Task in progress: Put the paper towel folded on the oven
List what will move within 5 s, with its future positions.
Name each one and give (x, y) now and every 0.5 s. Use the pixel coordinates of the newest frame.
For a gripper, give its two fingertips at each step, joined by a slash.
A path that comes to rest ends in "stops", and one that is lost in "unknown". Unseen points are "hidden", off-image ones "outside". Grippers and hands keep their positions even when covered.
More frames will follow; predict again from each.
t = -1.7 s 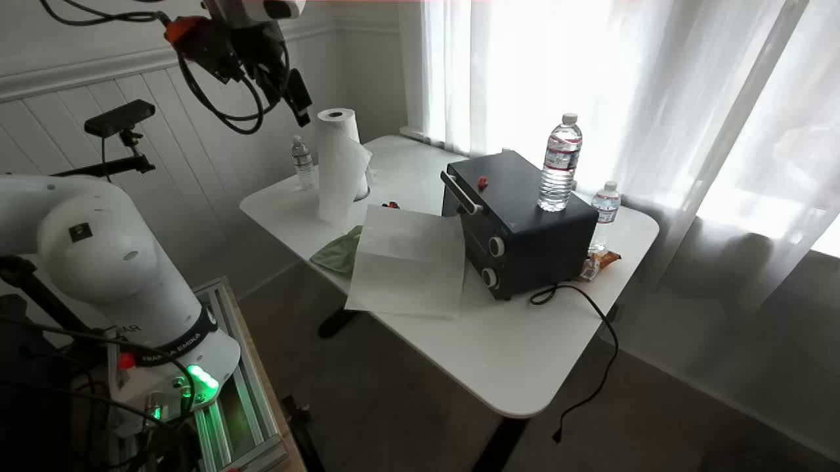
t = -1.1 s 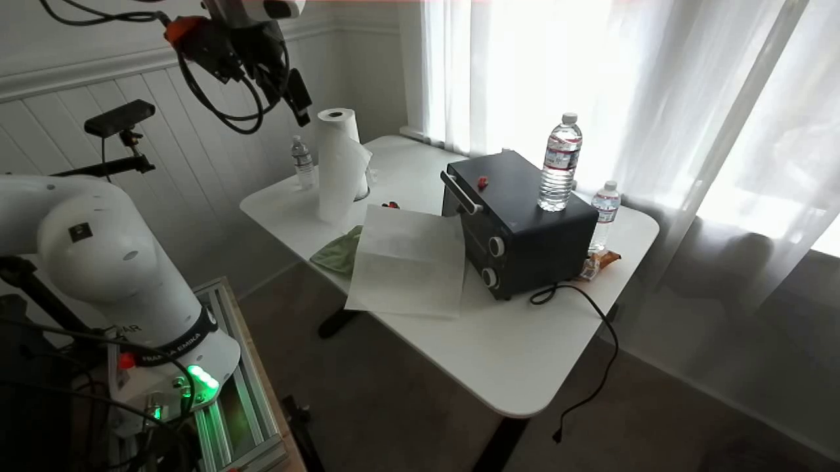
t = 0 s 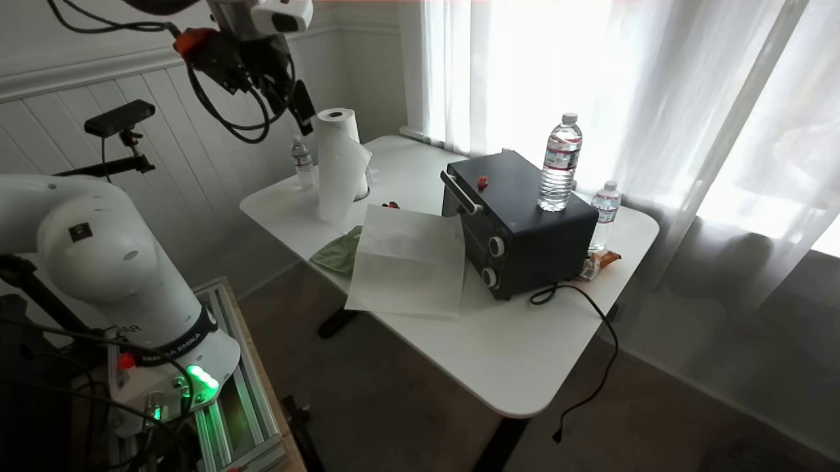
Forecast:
gripper: (309, 134)/(282, 114) (337, 181)/(317, 158) (357, 223)/(351, 196) (368, 240)/(369, 213) (382, 246)/(379, 218) (382, 246)/(379, 218) (388, 262)/(386, 234) (399, 273)/(399, 249) (404, 271)/(404, 259) (408, 263)/(408, 261) (408, 255)/(408, 253)

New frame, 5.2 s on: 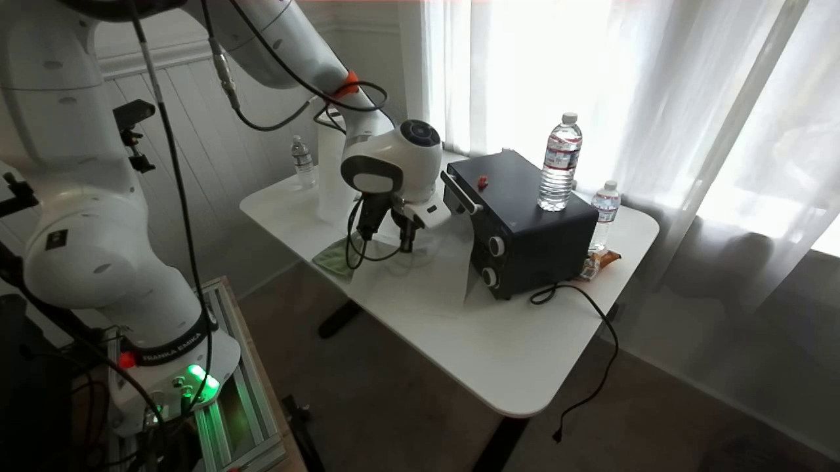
white paper towel sheet: (413, 254) (415, 257) (417, 269) (417, 271) (416, 246) (415, 204) (415, 162) (422, 121) (427, 121) (444, 121) (464, 122)
gripper: (405, 252)/(405, 251) (408, 245)/(409, 242) (408, 263)/(409, 256) (409, 269)/(409, 267) (395, 248)/(395, 247) (392, 204)/(392, 202) (393, 140)/(392, 138) (394, 96)/(393, 95) (397, 97)/(396, 97) (422, 102)/(422, 101) (444, 105)/(444, 104)

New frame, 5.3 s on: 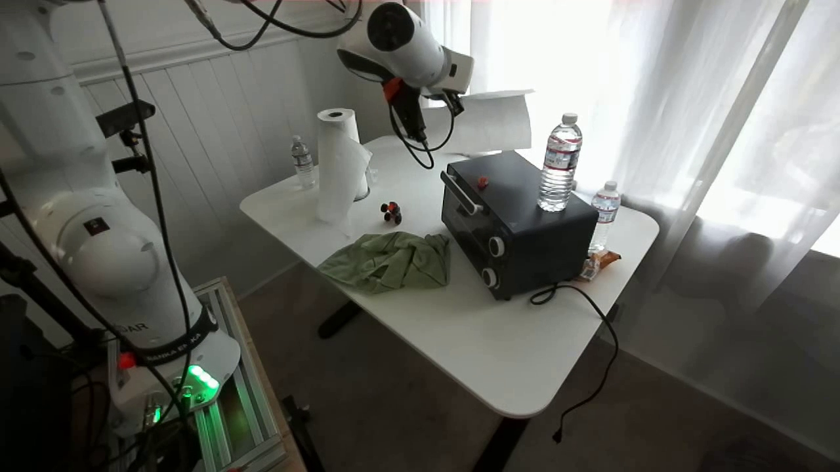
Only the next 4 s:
white paper towel sheet: (475, 123) (495, 132) (500, 141) (504, 150) (506, 159) (506, 166) stops
gripper: (457, 104)/(456, 103) (478, 106)/(478, 106) (482, 133)/(482, 133) (489, 150)/(489, 150) (489, 172)/(489, 172) (493, 177)/(487, 168) (499, 146)/(481, 129) (496, 137)/(467, 128) (473, 104)/(439, 102)

